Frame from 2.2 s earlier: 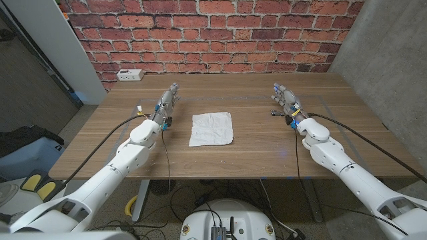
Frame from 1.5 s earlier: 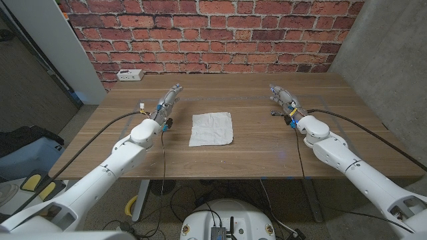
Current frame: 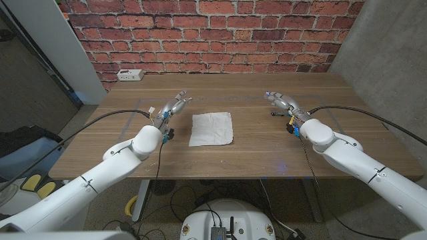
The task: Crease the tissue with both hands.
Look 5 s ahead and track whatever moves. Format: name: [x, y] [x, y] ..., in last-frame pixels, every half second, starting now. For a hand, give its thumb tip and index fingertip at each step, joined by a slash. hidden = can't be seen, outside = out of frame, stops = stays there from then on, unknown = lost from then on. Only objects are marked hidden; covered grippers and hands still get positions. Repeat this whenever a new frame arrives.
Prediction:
left robot hand: [192, 99]/[186, 92] [193, 102]/[187, 94] [194, 106]/[188, 97] [195, 109]/[189, 99] [195, 115]/[190, 105] [194, 123]/[189, 112] [192, 130]/[188, 118] [191, 135]/[187, 123] [190, 137]/[188, 127] [189, 139]/[189, 131] [189, 141]/[189, 133]
right robot hand: [265, 97]/[266, 93] [262, 100]/[263, 95] [259, 104]/[260, 97] [256, 107]/[257, 99] [251, 113]/[253, 103] [248, 118]/[249, 109] [246, 124]/[247, 114] [245, 129]/[246, 119] [244, 133]/[244, 123] [244, 137]/[242, 126] [242, 139]/[238, 129]

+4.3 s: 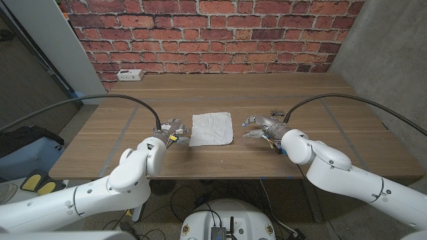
left robot hand: [189, 139]/[189, 130] [189, 141]/[189, 132] [189, 143]/[189, 135] [189, 143]/[190, 135] [190, 143]/[191, 135] [190, 142]/[192, 134] [190, 141]/[192, 132] [191, 142]/[194, 133] stops
right robot hand: [244, 136]/[243, 125] [244, 139]/[240, 128] [241, 141]/[235, 131] [236, 144]/[230, 133] [233, 144]/[225, 134] [232, 143]/[223, 134] [232, 143]/[223, 134] [230, 143]/[225, 137] [228, 142]/[226, 138] [230, 142]/[226, 135] [235, 141]/[229, 134]

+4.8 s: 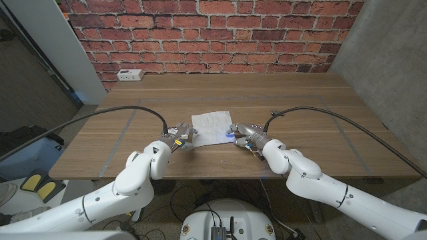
left robot hand: [193, 145]/[197, 133] [193, 144]/[197, 131] [193, 144]/[197, 131] [192, 143]/[196, 131] [192, 144]/[196, 134] [192, 145]/[194, 138] [193, 144]/[194, 139] [194, 144]/[195, 138] [195, 140]/[195, 135] [197, 137]/[196, 132] [198, 135]/[198, 129]
right robot hand: [234, 142]/[228, 133] [238, 140]/[231, 134] [236, 139]/[231, 136] [231, 140]/[229, 138] [227, 140]/[226, 137] [227, 136]/[226, 133] [227, 132]/[227, 129] [228, 128]/[227, 125] [228, 126]/[226, 123] [230, 126]/[228, 123] [233, 126]/[232, 123]

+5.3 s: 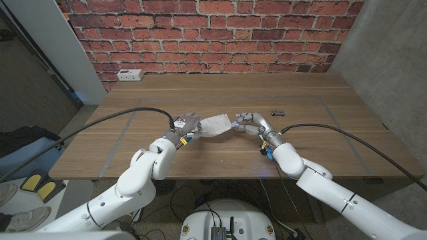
left robot hand: [201, 134]/[200, 129] [204, 134]/[204, 129] [204, 134]/[203, 130] [200, 133]/[199, 129] [196, 132]/[195, 128] [194, 129]/[193, 125] [192, 127]/[192, 123] [191, 124]/[191, 120] [190, 122]/[191, 118] [189, 120]/[190, 116] [191, 120]/[193, 114]
right robot hand: [236, 127]/[235, 123] [240, 126]/[239, 123] [240, 125]/[239, 122] [237, 122]/[234, 120] [233, 120]/[230, 118] [231, 118]/[228, 116] [230, 116]/[226, 114] [229, 114]/[225, 111] [227, 113]/[224, 109] [226, 111]/[223, 107] [225, 109]/[223, 102]

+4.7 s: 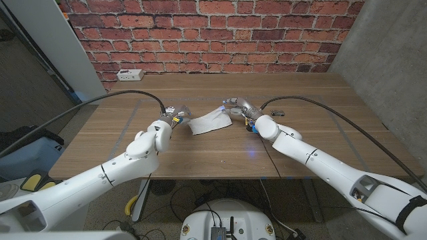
left robot hand: [190, 120]/[191, 115] [191, 121]/[194, 113] [195, 123]/[197, 118] [197, 125]/[196, 119] [199, 125]/[197, 118] [201, 126]/[199, 118] [203, 127]/[202, 118] [205, 127]/[202, 119] stops
right robot hand: [225, 110]/[223, 102] [225, 109]/[223, 101] [225, 106]/[223, 101] [225, 107]/[223, 102] [225, 110]/[222, 106] [224, 112]/[221, 109] [223, 114]/[221, 111] stops

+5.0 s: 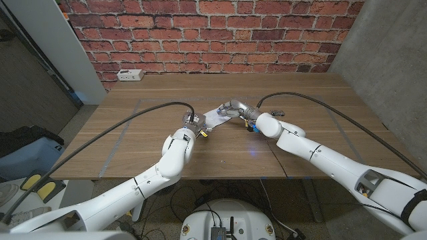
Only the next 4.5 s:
left robot hand: [206, 127]/[205, 121] [204, 127]/[204, 120] [202, 125]/[203, 119] [201, 123]/[203, 117] [204, 120]/[207, 114] [207, 118]/[212, 111] [211, 116]/[216, 110] [215, 114]/[220, 108] [219, 112]/[222, 101] [222, 111]/[226, 99]
right robot hand: [220, 114]/[218, 111] [220, 115]/[218, 112] [221, 118]/[219, 116] [222, 120]/[220, 119] [222, 121]/[220, 120] [223, 121]/[221, 120] [223, 120]/[221, 119] stops

